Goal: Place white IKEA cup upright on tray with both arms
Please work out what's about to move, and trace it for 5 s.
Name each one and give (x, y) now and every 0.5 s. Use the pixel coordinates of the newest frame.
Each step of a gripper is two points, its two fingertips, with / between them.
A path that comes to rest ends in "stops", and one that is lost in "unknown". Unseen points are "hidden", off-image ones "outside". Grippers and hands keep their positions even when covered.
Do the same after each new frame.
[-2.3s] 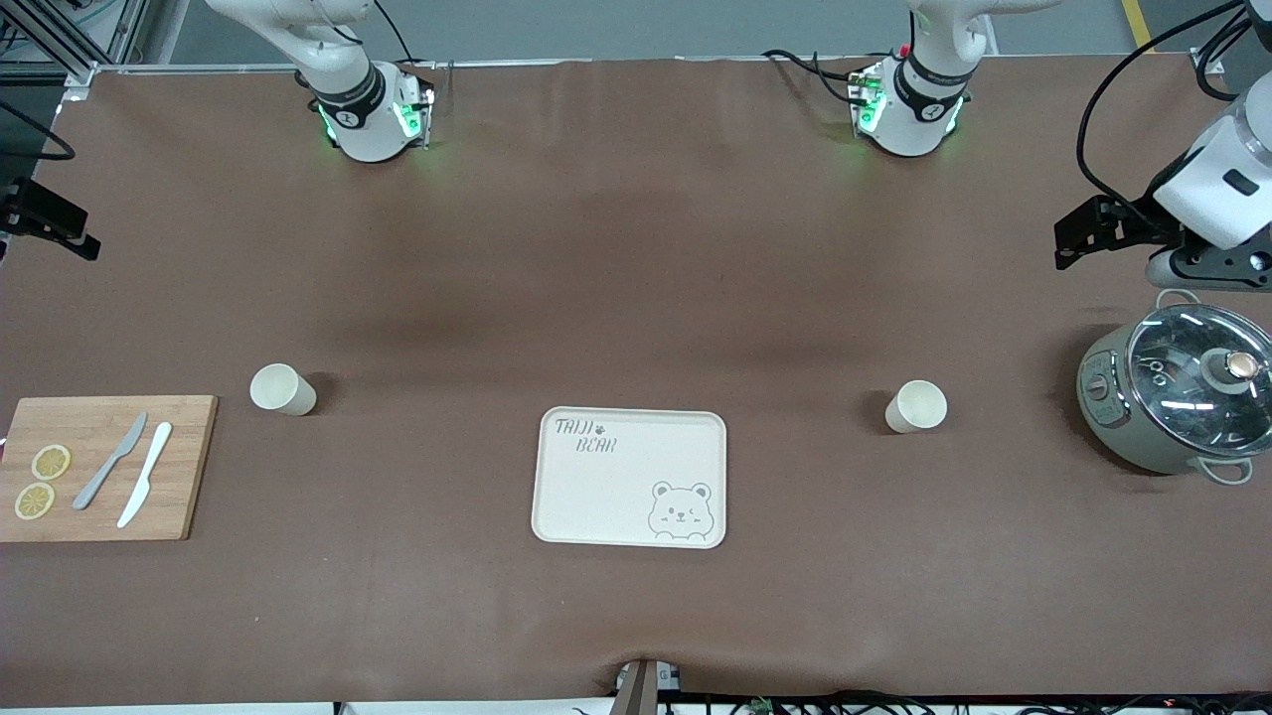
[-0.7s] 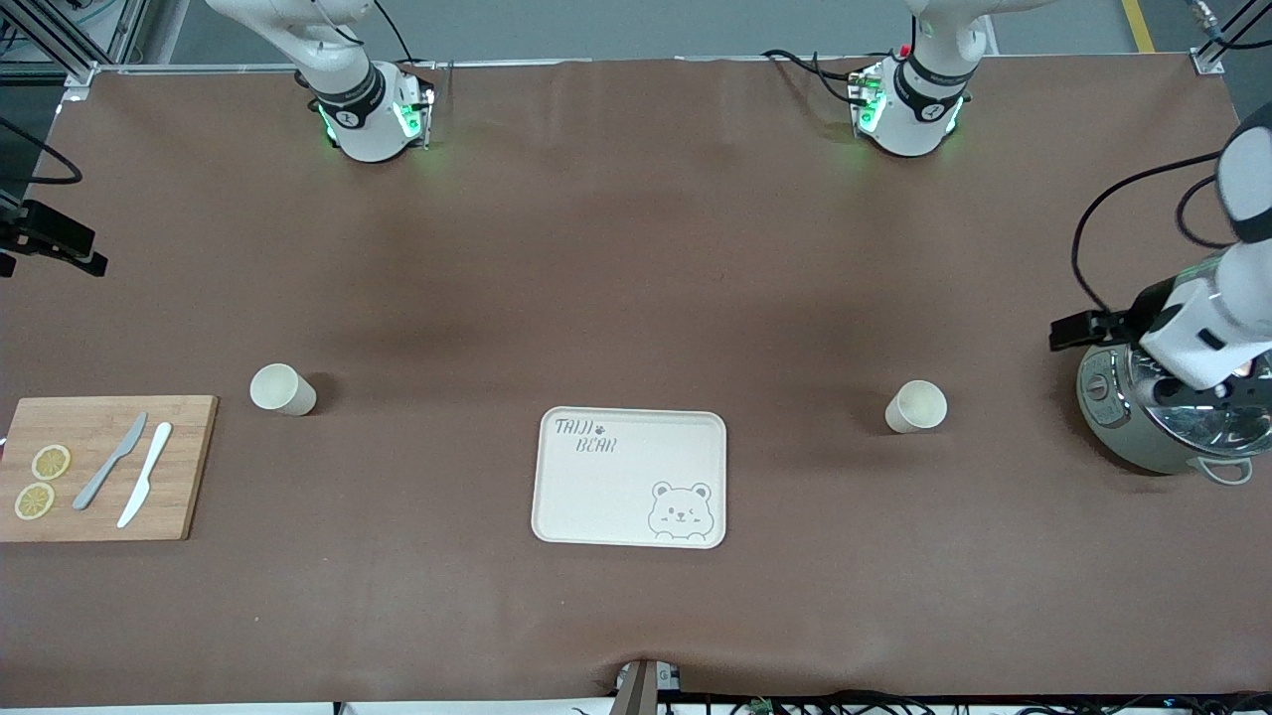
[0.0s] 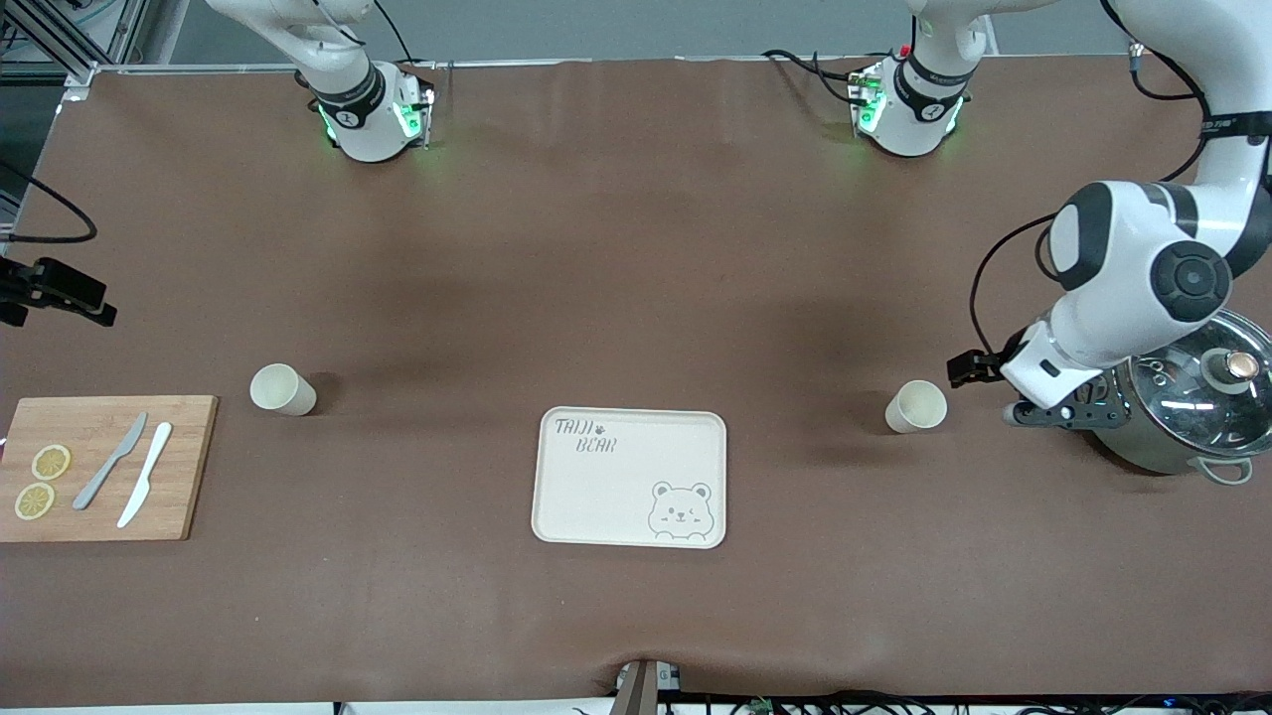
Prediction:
white cup: (282, 389) (282, 389) (282, 389) (282, 389) (282, 389) (282, 389) (282, 389) (283, 391) (283, 404) (315, 429) (405, 445)
white cup: (916, 407) (916, 407) (916, 407) (916, 407) (905, 407) (864, 409) (782, 418) (724, 431) (707, 436) stops
robot's left gripper: (954, 384)/(1015, 385) (935, 404)/(992, 406) (925, 409)/(971, 410) (924, 407)/(953, 408) (933, 407)/(934, 407) (884, 409)/(886, 409) (797, 412)/(799, 412) (721, 427)/(722, 427) (722, 432)/(725, 431) (722, 448)/(759, 432) (856, 447)/(915, 426)
robot's right gripper: (28, 319)/(111, 319) (73, 356)/(147, 356) (74, 370)/(146, 372) (132, 401)/(195, 403) (187, 413)/(242, 416) (196, 395)/(248, 397) (228, 385)/(260, 385) (252, 387)/(255, 387) (255, 396)/(256, 396) (269, 424)/(270, 424) (386, 436)/(387, 436)

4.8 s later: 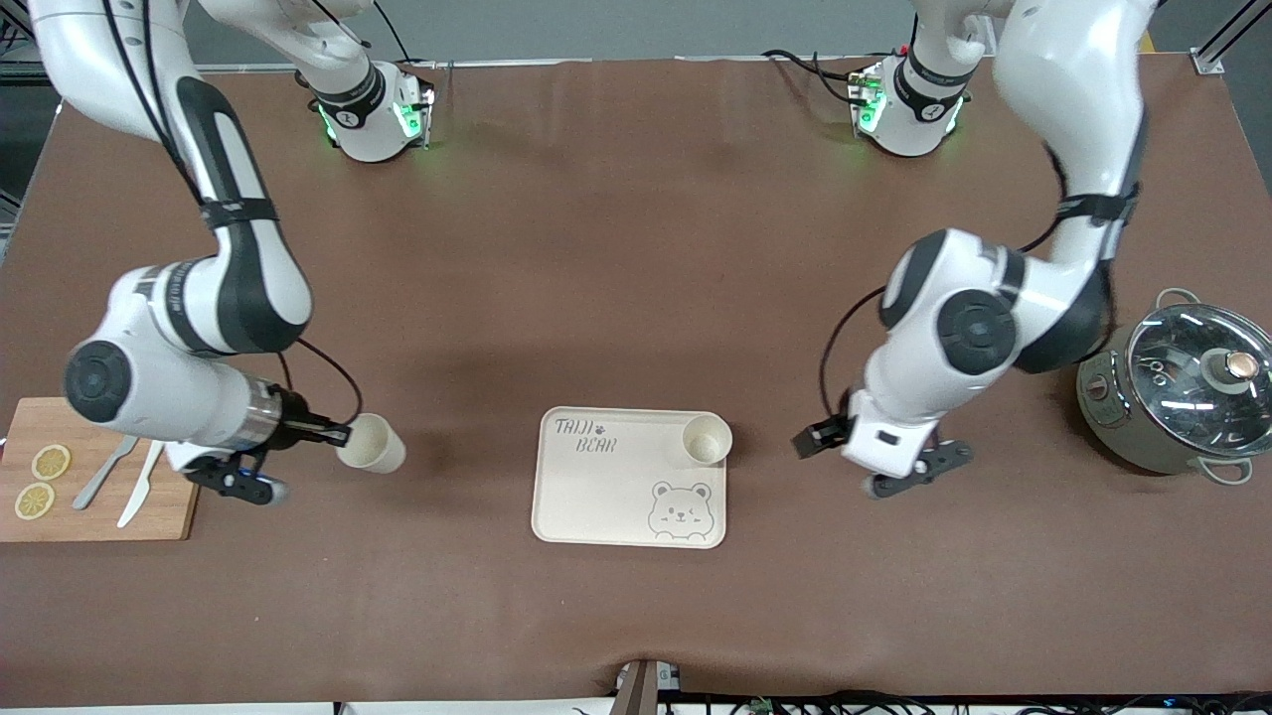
white cup: (370, 443) (464, 449) (559, 437) stops
robot's left gripper: (803, 450)/(858, 427) (919, 439)/(980, 417) (1013, 413)/(1079, 390) (1071, 384)/(1144, 365) (1097, 327)/(1178, 313) (1106, 265)/(1195, 260) (1101, 256)/(1188, 251) (1089, 271)/(1177, 267) (1110, 262)/(1200, 257) (1085, 249)/(1175, 247) (1045, 243)/(1134, 245)
robot's right gripper: (339, 434)/(341, 434) (446, 437)/(447, 438) (544, 421)/(545, 422) (551, 421)/(553, 423) (533, 417)/(565, 440) (468, 422)/(513, 458) (312, 398)/(373, 422) (150, 369)/(220, 371) (76, 290)/(153, 279) (60, 269)/(140, 259) (46, 262)/(128, 251)

